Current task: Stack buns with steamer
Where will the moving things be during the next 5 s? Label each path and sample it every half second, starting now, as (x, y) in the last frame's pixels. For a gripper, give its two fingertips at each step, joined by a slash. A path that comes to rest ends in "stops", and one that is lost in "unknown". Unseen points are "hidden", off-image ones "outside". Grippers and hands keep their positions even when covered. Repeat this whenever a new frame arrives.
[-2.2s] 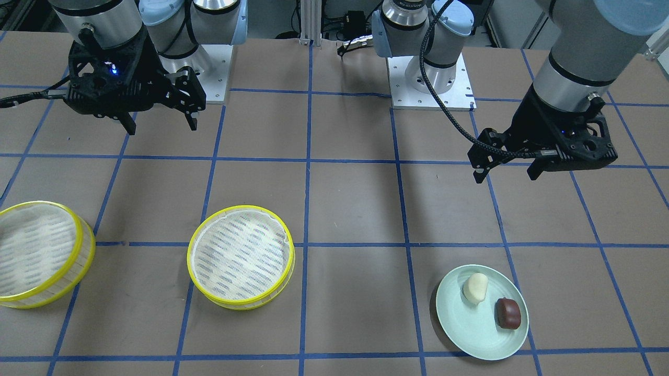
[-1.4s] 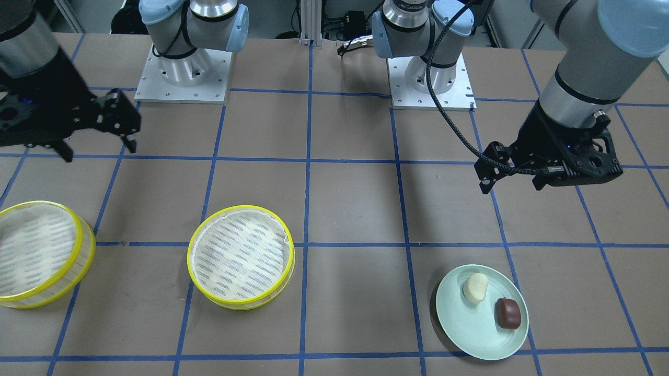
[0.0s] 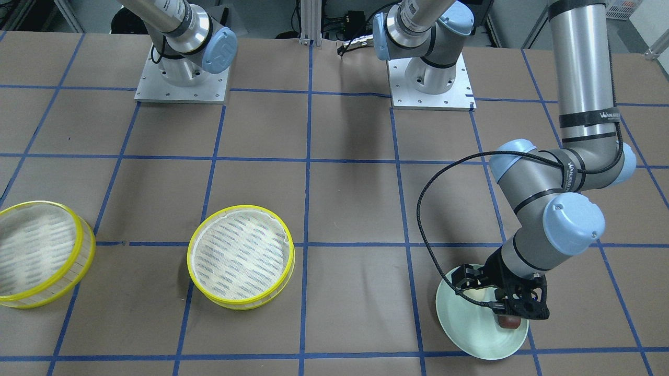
white bun: hidden (476, 288) (468, 292) (455, 299) hidden hidden hidden hidden (222, 273) hidden hidden
yellow-rimmed steamer tray: (33, 254) (33, 254) (33, 253) (32, 251) (30, 251) (26, 251) (43, 249) (66, 246) (90, 243) (147, 240) (191, 240)
robot's left gripper: (499, 297)/(462, 293) (487, 293)/(454, 289) (479, 291)/(470, 290) (452, 299)/(446, 299) (354, 293)/(350, 294) (277, 269)/(273, 269) (266, 259)/(252, 260) (280, 255)/(241, 257) (283, 250)/(242, 253) (348, 260)/(305, 261) (463, 282)/(417, 277)
robot's right gripper: outside outside outside outside outside outside outside (1, 242)/outside (29, 233)/(25, 232) (90, 227)/(86, 227) (162, 223)/(158, 222)

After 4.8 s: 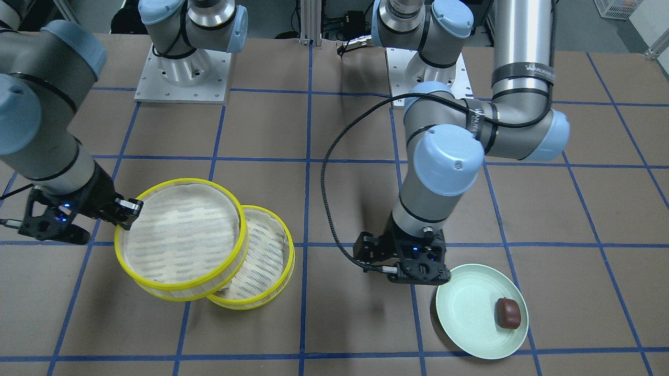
brown bun: (508, 313) (508, 313) (508, 313) (508, 313) (508, 313) (508, 312) (508, 311) (499, 307) (488, 301) (458, 291) (384, 271)
yellow-rimmed steamer tray: (182, 239) (203, 241) (225, 242) (236, 244) (236, 245) (235, 247) stops
robot's left gripper: (415, 273)/(370, 271) (509, 289)/(463, 283) (543, 302)/(499, 297) (539, 309)/(498, 304) (527, 316)/(492, 311) (508, 317)/(493, 315) (511, 316)/(504, 315) (518, 307)/(512, 306) (501, 300)/(497, 300) (474, 296)/(470, 297) (405, 290)/(401, 291)
robot's right gripper: (131, 225)/(127, 224) (182, 221)/(178, 220) (188, 225)/(185, 224) (187, 230)/(184, 229) (190, 228)/(186, 227) (189, 232)/(185, 231) (187, 235)/(183, 235) (188, 237)/(182, 236) (193, 240)/(161, 233) (177, 193)/(128, 188) (168, 106)/(110, 106)

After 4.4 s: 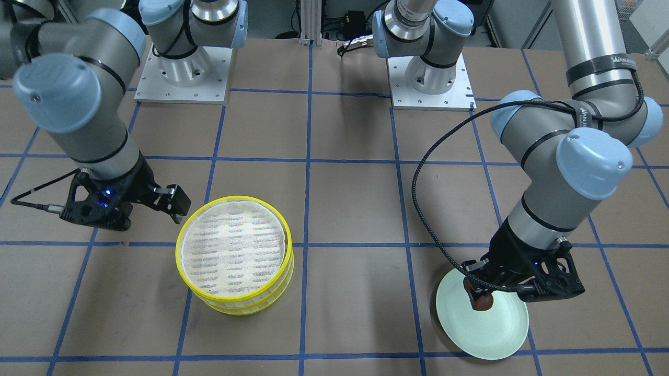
brown bun: (480, 297) (405, 277) (331, 256) (270, 238) (266, 227) stops
robot's left gripper: (484, 297)/(479, 298) (431, 292)/(427, 292) (331, 273)/(327, 275) (264, 238)/(260, 238) (263, 228)/(241, 231) (265, 220)/(225, 225) (298, 224)/(255, 223) (404, 226)/(357, 224) (474, 190)/(425, 191) (512, 161)/(460, 162) (519, 147)/(467, 150)
robot's right gripper: (181, 219)/(135, 213) (170, 120)/(115, 119) (169, 109)/(108, 112) (160, 113)/(97, 116) (163, 115)/(100, 118) (171, 116)/(110, 121) (172, 117)/(110, 122) (171, 118)/(110, 122) (170, 119)/(110, 118) (171, 118)/(111, 117) (176, 117)/(117, 118)

